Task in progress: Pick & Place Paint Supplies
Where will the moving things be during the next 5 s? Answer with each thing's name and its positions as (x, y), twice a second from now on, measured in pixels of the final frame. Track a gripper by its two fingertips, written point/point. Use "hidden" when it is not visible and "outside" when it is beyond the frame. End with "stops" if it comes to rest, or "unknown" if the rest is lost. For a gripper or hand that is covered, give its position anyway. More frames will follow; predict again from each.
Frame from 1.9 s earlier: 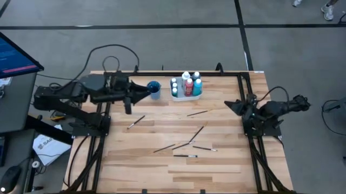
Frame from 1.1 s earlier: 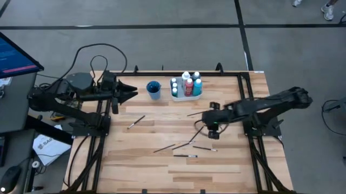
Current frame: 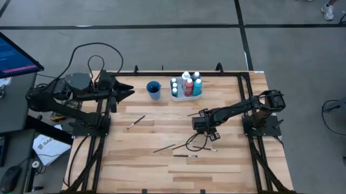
thin black paintbrush: (198, 133) (196, 129) (192, 120) (189, 105) (190, 99) (192, 105) (192, 105) (192, 105) (193, 107) (194, 110) (194, 112)
robot's left gripper: (133, 88)/(134, 91) (133, 88)/(134, 91) (140, 93)/(141, 97) (133, 90)/(134, 93) (141, 95)/(142, 98) (161, 111)/(163, 115) (156, 104)/(158, 107) stops
robot's right gripper: (206, 129)/(205, 124) (207, 127)/(206, 127) (199, 121)/(199, 121) (189, 96)/(189, 96) (202, 102)/(202, 101) (207, 105)/(209, 102) (204, 106)/(206, 102) (201, 107)/(203, 102) (200, 109)/(201, 105) (200, 113)/(200, 111) (201, 113)/(201, 113)

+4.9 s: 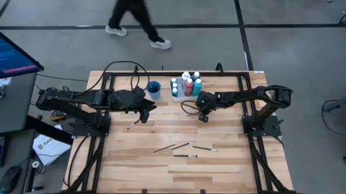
thin black paintbrush: (195, 112) (194, 114) (191, 123) (190, 130) (190, 133) (190, 134) (190, 134) (190, 134) (189, 133) (184, 118) (163, 86)
thin black paintbrush: (200, 114) (200, 121) (199, 129) (198, 136) (198, 140) (197, 141) (197, 141) (198, 140) (198, 137) stops
robot's left gripper: (155, 103)/(156, 106) (155, 103)/(156, 106) (161, 108)/(163, 114) (164, 113)/(166, 119) (181, 120)/(182, 127) (196, 131)/(197, 137) (196, 131)/(197, 137) (197, 135)/(197, 140) (195, 137)/(195, 138) (191, 124)/(191, 124) (163, 78)/(164, 78)
robot's right gripper: (201, 113)/(201, 113) (201, 114)/(201, 114) (197, 122)/(197, 122) (203, 125)/(203, 123) (211, 133)/(212, 131) (213, 137)/(214, 135) (214, 140)/(215, 138) (215, 139)/(216, 137) (214, 139)/(216, 137) (210, 133)/(212, 131) (206, 130)/(207, 128)

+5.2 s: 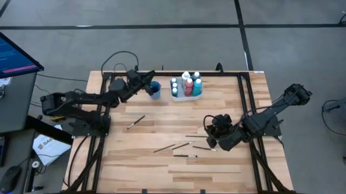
thin black paintbrush: (154, 73) (157, 74) (158, 76) (158, 81) (157, 85) (157, 86) stops
thin black paintbrush: (198, 136) (198, 136) (198, 136) (198, 136) (198, 136) (198, 136) (198, 136) (199, 136) (200, 136) (198, 130) (192, 124)
robot's left gripper: (155, 72)/(155, 72) (158, 73)/(158, 73) (160, 74)/(160, 75) (160, 76)/(161, 77) (162, 79)/(164, 81) (162, 100)/(163, 103) (156, 99)/(156, 103) (156, 99)/(156, 104) (156, 99)/(156, 103) (157, 100)/(157, 104) (168, 110)/(168, 115)
robot's right gripper: (205, 129)/(206, 127) (203, 127)/(205, 125) (203, 127)/(205, 125) (203, 127)/(205, 125) (208, 136)/(209, 134) (214, 140)/(216, 137) (208, 140)/(211, 134) (209, 142)/(210, 136) (209, 138)/(209, 138) (207, 133)/(207, 133) (200, 128)/(200, 128)

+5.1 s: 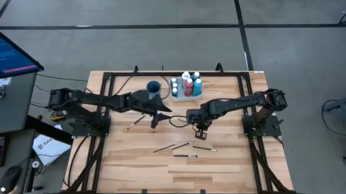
thin black paintbrush: (190, 123) (188, 123) (185, 123) (184, 123) (183, 117) (180, 100) (177, 86) (174, 75) (172, 66) stops
robot's left gripper: (171, 112)/(171, 117) (177, 118)/(177, 124) (178, 118)/(177, 124) (178, 120)/(177, 123) (177, 121)/(177, 122) (178, 113)/(178, 113) (167, 78)/(167, 78) (164, 75)/(164, 76) (163, 75)/(163, 75) stops
robot's right gripper: (200, 127)/(200, 127) (197, 127)/(197, 127) (194, 127)/(194, 127) (193, 127)/(193, 127) (193, 127)/(193, 127) (191, 115)/(193, 111) (191, 90)/(194, 87) (173, 72)/(175, 68) (172, 64)/(175, 60) (172, 68)/(174, 62) (175, 65)/(177, 59)

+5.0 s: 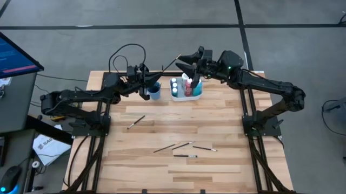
thin black paintbrush: (171, 64) (171, 64) (171, 65) (170, 65) (169, 63) (167, 60) (160, 72) (156, 83) (156, 85) (157, 87) (157, 88)
robot's left gripper: (161, 73)/(161, 73) (161, 73)/(161, 73) (162, 74)/(162, 74) (162, 75)/(162, 75) (164, 76)/(164, 78) (148, 76)/(150, 81) (132, 71)/(134, 75) (134, 72)/(136, 77) (139, 82)/(141, 86) (130, 114)/(133, 118) (127, 125)/(130, 128)
robot's right gripper: (175, 65)/(177, 59) (176, 62)/(177, 56) (176, 61)/(177, 57) (176, 61)/(176, 61) (177, 59)/(177, 59) (179, 48)/(179, 48) (158, 70)/(158, 70) (156, 79)/(156, 79) (156, 83)/(158, 79) (158, 81)/(161, 76) (160, 87)/(162, 81)

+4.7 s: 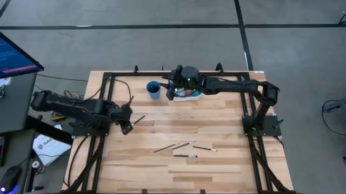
black paintbrush with silver ferrule: (136, 122) (136, 122) (136, 122) (137, 125) (140, 113) (143, 102) (145, 90) (148, 91) (150, 93) (150, 90) (152, 89)
robot's left gripper: (128, 120)/(131, 124) (127, 126)/(130, 129) (127, 125)/(129, 128) (129, 130)/(129, 130) (142, 117)/(142, 117) (145, 98)/(145, 98) (144, 95)/(144, 95) (150, 97)/(150, 97) (150, 95)/(150, 95) (151, 89)/(151, 89) (152, 91)/(152, 91)
robot's right gripper: (159, 83)/(162, 77) (160, 87)/(162, 81) (160, 87)/(162, 81) (161, 86)/(163, 81) (172, 81)/(174, 76) (176, 84)/(177, 78) (175, 89)/(176, 83) stops

